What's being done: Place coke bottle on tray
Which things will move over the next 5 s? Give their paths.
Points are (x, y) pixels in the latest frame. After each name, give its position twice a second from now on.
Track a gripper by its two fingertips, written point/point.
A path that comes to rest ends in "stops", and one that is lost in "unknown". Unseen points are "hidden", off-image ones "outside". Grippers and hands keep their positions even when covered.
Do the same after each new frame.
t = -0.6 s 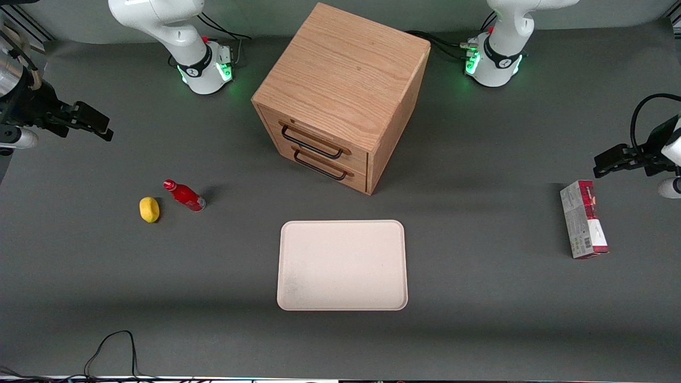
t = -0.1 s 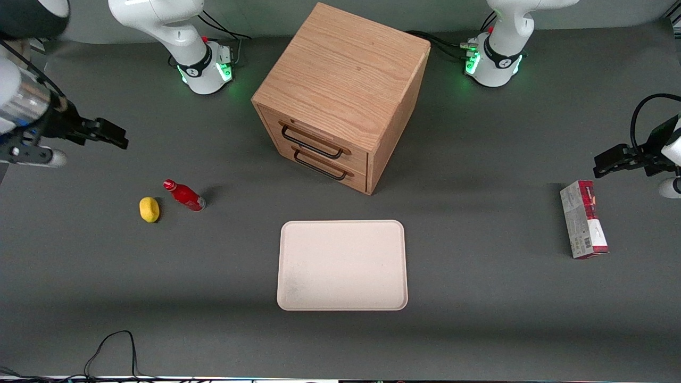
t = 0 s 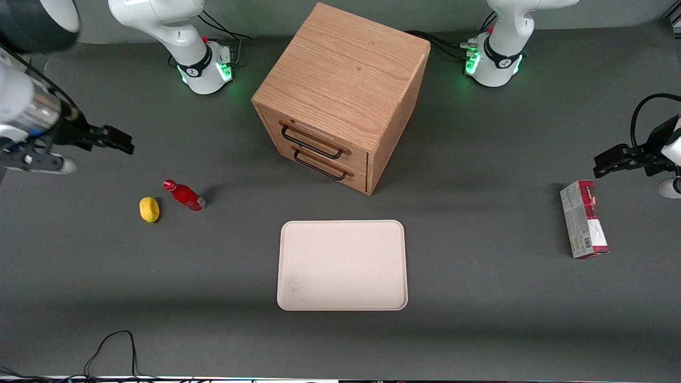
red coke bottle: (185, 196) (185, 196) (185, 196) (185, 196) (183, 196) (168, 196) (154, 197) (224, 231) (272, 264) (289, 276) (291, 278)
gripper: (92, 146)/(130, 149) (143, 180)/(173, 179) (155, 186)/(184, 184) (162, 191)/(183, 190) (170, 192)/(181, 191) (149, 193)/(161, 192) (118, 190)/(132, 190) (211, 224)/(226, 226) (261, 254)/(275, 255) (277, 277)/(289, 278) (275, 276)/(298, 278)

